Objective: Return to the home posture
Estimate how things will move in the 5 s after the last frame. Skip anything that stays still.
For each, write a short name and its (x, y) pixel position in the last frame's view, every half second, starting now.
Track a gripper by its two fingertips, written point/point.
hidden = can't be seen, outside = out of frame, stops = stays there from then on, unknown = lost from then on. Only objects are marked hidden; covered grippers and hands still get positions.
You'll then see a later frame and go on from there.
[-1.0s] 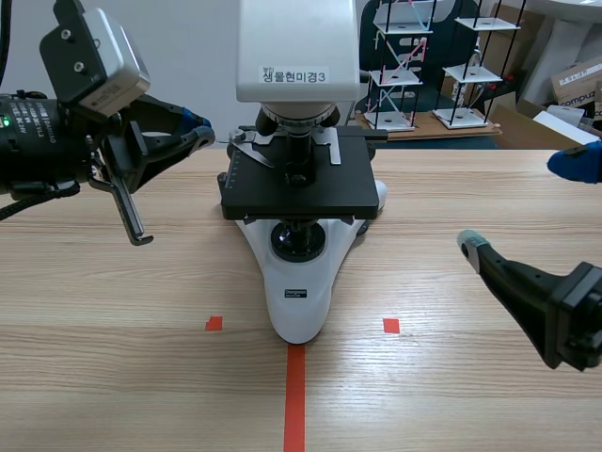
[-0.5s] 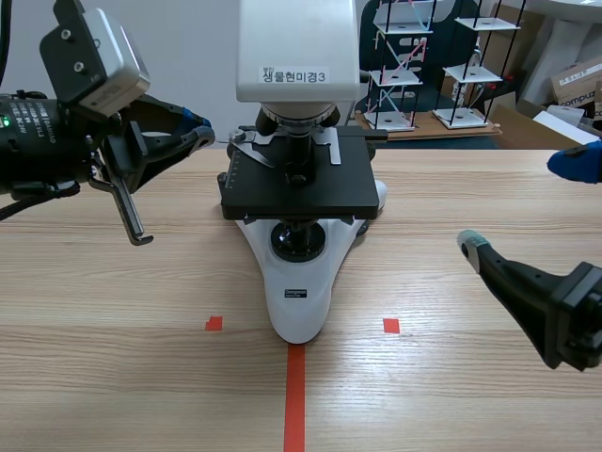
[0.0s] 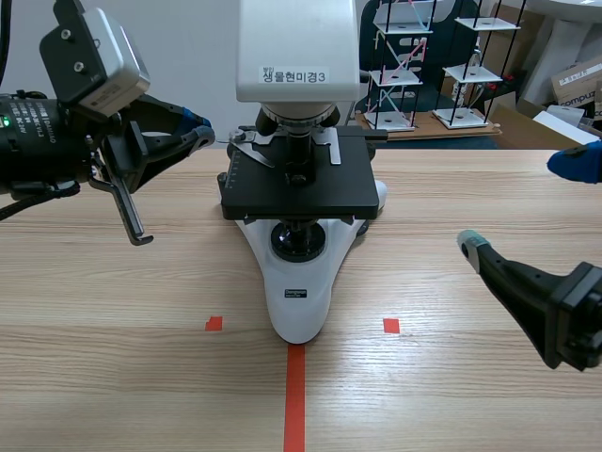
left gripper: (209, 125)/(212, 136) (209, 125)/(212, 136) (209, 125)/(212, 136) (209, 125)/(212, 136) (208, 126)/(212, 137) (186, 131)/(196, 150) (77, 157)/(123, 212) (0, 186)/(76, 262) (0, 213)/(80, 294) (0, 224)/(84, 307) (0, 235)/(82, 319)

